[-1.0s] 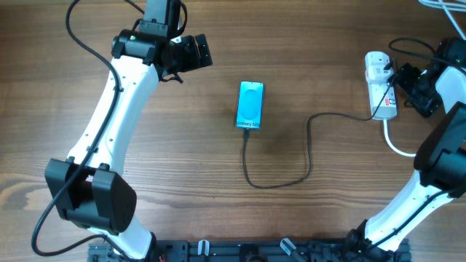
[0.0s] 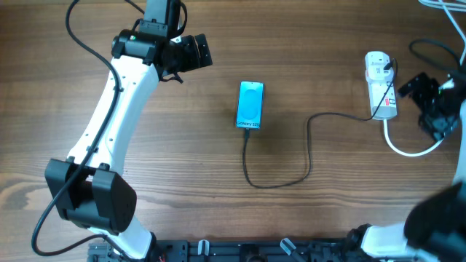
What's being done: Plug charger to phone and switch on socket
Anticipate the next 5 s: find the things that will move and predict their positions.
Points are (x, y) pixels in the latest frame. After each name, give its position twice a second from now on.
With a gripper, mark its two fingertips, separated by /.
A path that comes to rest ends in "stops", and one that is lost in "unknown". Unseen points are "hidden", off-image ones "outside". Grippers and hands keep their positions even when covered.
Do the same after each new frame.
robot's right gripper: (399, 95)/(423, 125) (368, 128)/(391, 158) (375, 116)/(397, 146) (375, 117)/(399, 144) (359, 112)/(393, 123) (323, 137)/(363, 124) (327, 136)/(367, 127) (333, 135)/(373, 131) stops

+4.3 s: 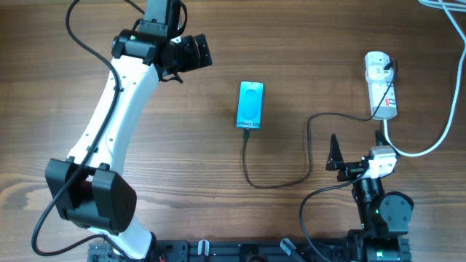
robot's left gripper: (170, 65)/(206, 55) (170, 65)/(206, 55) (170, 65)/(206, 55) (167, 87)/(204, 78) (151, 125)/(185, 119) (141, 143)/(174, 143) (130, 134)/(167, 137) (121, 140)/(159, 139) stops

